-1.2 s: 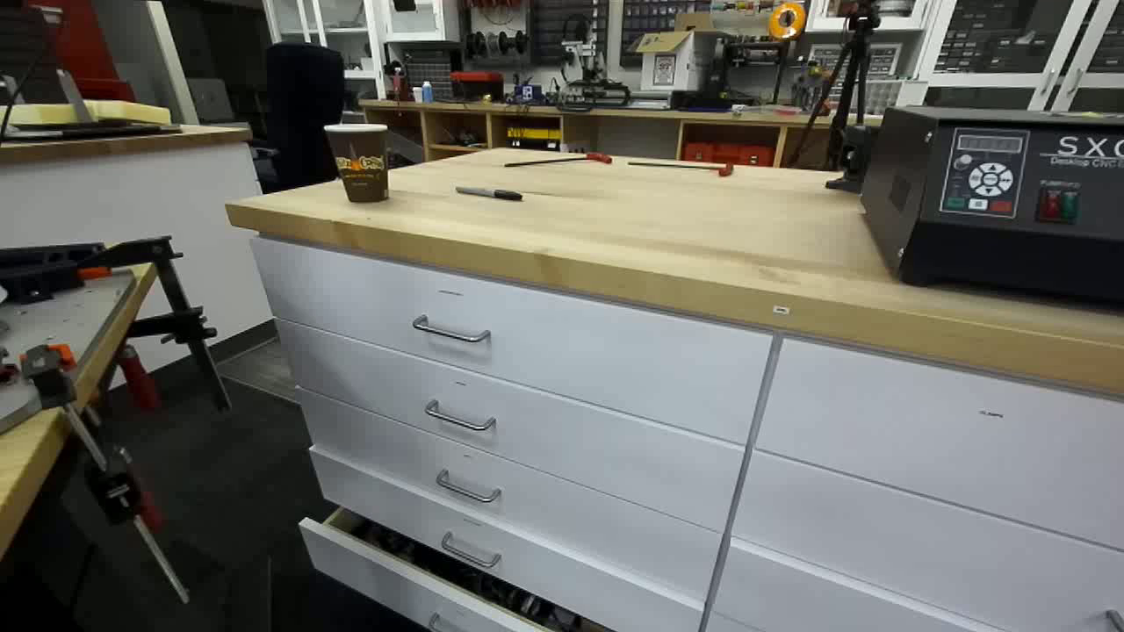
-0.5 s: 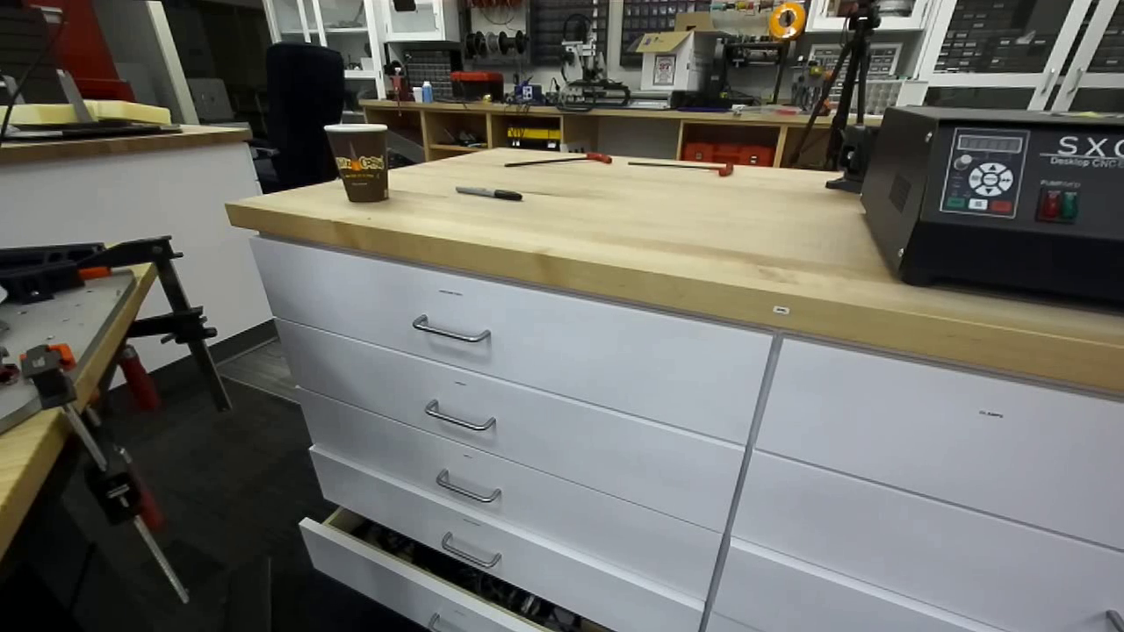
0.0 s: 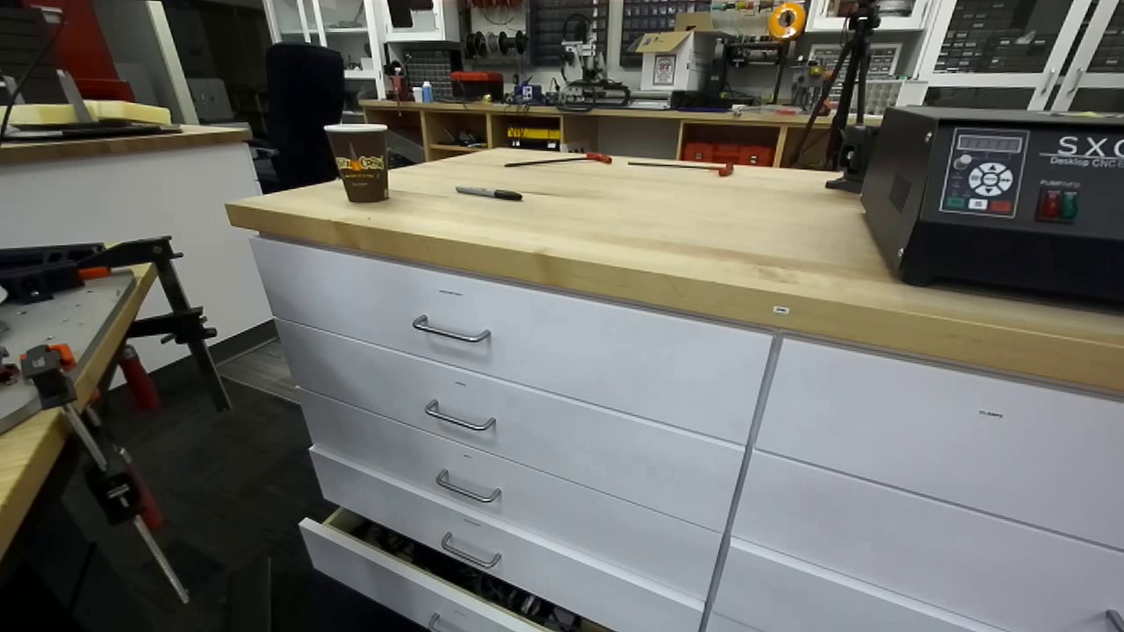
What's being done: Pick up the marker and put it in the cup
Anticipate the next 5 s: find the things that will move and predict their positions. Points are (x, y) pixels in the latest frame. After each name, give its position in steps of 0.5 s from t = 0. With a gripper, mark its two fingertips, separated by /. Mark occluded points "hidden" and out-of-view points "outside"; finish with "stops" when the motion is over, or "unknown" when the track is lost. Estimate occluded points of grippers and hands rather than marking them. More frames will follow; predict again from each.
gray marker with black cap: (490, 193) (490, 193) (490, 193) (490, 193) (490, 193) (490, 193) (489, 193) (488, 193) (477, 188) (468, 164) (460, 137)
black robot gripper: outside outside (458, 118)/(469, 114) (467, 133)/(479, 129) (481, 160)/(495, 154) (491, 179)/(505, 172) (497, 191)/(506, 183) (502, 202)/(507, 193) (498, 194)/(501, 191) (493, 172)/(496, 169) (489, 145)/(492, 142)

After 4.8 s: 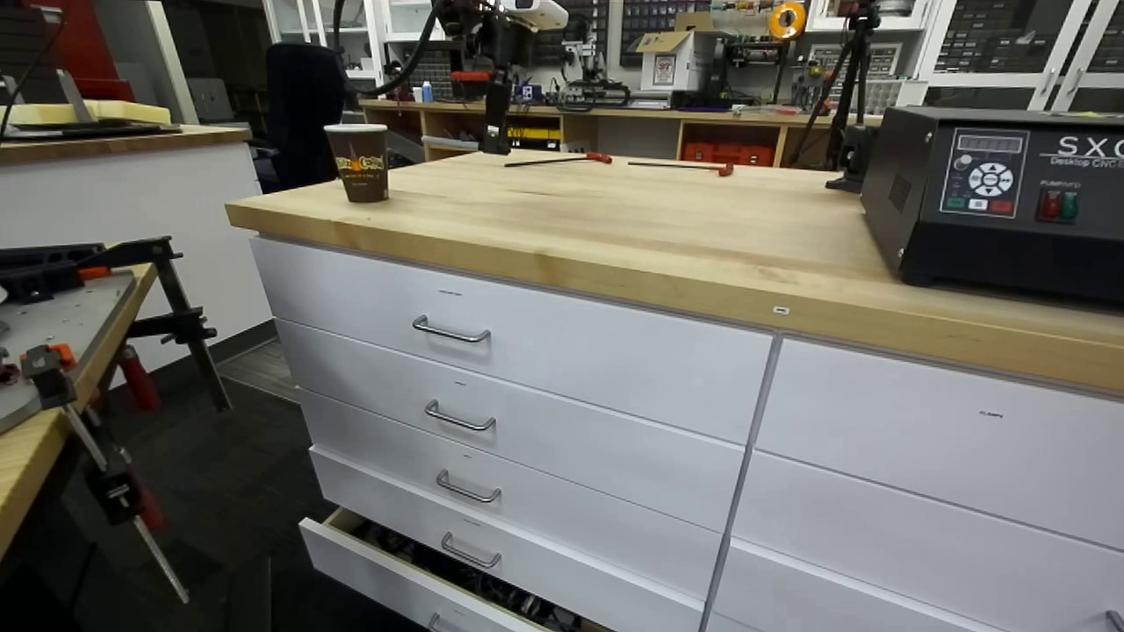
gray marker with black cap: (465, 146) (452, 123) (439, 100) (416, 91) (386, 91) (382, 99) (376, 104) (370, 107) (369, 116) (367, 126) (364, 148)
black robot gripper: (494, 154)/(497, 151) (481, 130)/(485, 128) (469, 106)/(472, 104) (445, 97)/(449, 95) (413, 98)/(418, 97) (409, 103)/(414, 101) (404, 105)/(409, 102) (398, 106)/(404, 103) (398, 109)/(404, 106) (397, 112)/(404, 109) (371, 114)/(387, 109)

